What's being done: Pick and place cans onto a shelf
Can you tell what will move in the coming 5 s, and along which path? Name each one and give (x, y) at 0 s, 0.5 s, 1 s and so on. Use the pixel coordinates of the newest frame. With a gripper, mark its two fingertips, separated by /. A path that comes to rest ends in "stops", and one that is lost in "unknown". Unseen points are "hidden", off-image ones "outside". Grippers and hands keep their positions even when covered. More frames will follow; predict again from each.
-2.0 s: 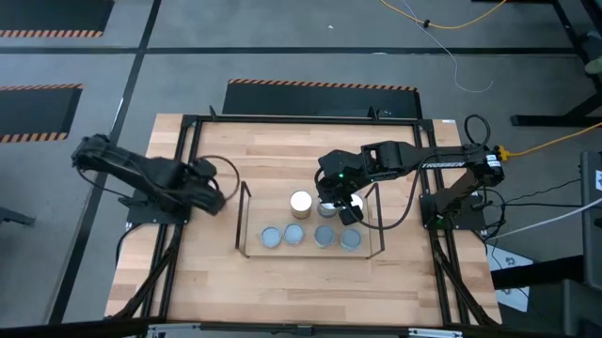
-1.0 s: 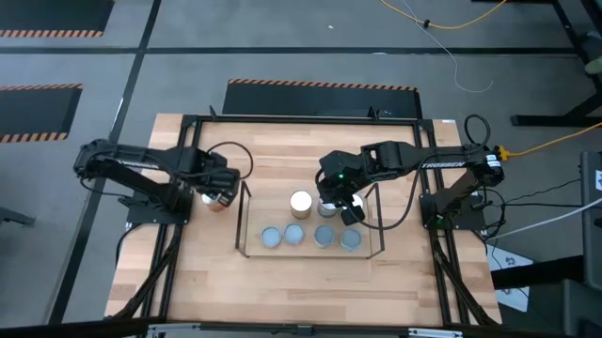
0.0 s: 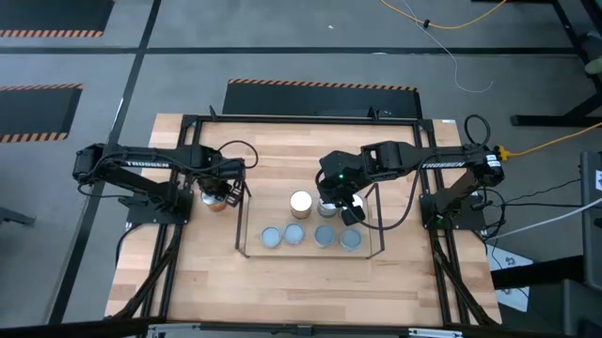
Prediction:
robot's left gripper: (220, 194)/(224, 197) (220, 194)/(224, 196) (219, 194)/(223, 197) (218, 193)/(222, 195) (217, 198)/(221, 201) (215, 198)/(219, 201) (216, 198)/(220, 200) (216, 200)/(220, 203) (215, 200)/(217, 202) (215, 201)/(215, 201) (212, 187)/(212, 187)
robot's right gripper: (324, 203)/(322, 198) (324, 203)/(322, 198) (324, 203)/(322, 198) (324, 203)/(322, 198) (324, 203)/(322, 198) (324, 203)/(322, 198) (324, 203)/(322, 198) (324, 203)/(322, 198) (324, 203)/(322, 198) (329, 202)/(327, 197) (330, 187)/(328, 182)

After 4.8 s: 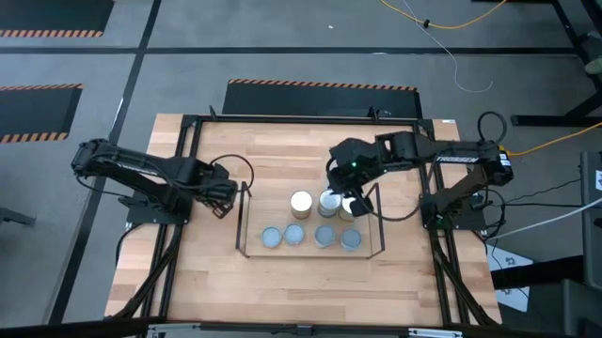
orange can with silver lid: hidden hidden (271, 160) (270, 178) (270, 199) stops
robot's left gripper: (214, 197)/(214, 197) (216, 163)/(216, 163) (248, 147)/(248, 147) (267, 181)/(267, 181) (264, 203)/(264, 203) (264, 207)/(264, 207) (262, 206)/(262, 206) (263, 205)/(263, 207) (264, 204)/(262, 208) (267, 202)/(265, 207) (251, 179)/(250, 184)
robot's right gripper: (331, 196)/(329, 190) (327, 181)/(325, 175) stops

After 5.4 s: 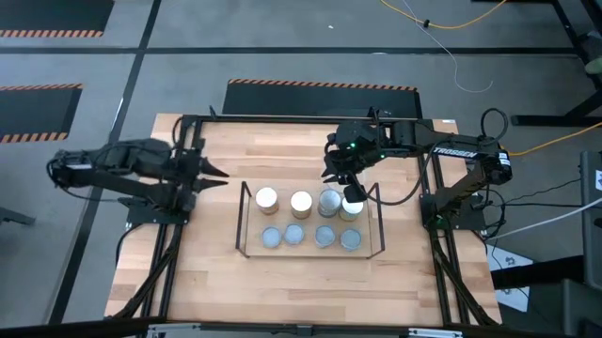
robot's left gripper: (230, 176)/(229, 182) (222, 177)/(222, 182) (227, 182)/(227, 187) (232, 186)/(231, 192) (239, 191)/(238, 196) stops
robot's right gripper: (324, 182)/(323, 177) (324, 182)/(323, 177) (324, 182)/(322, 177) (323, 182)/(322, 176) (323, 182)/(322, 176) (333, 194)/(330, 189) (366, 194)/(362, 188) (374, 183)/(372, 178) (383, 179)/(382, 174) (392, 180)/(391, 175) (381, 181)/(381, 176)

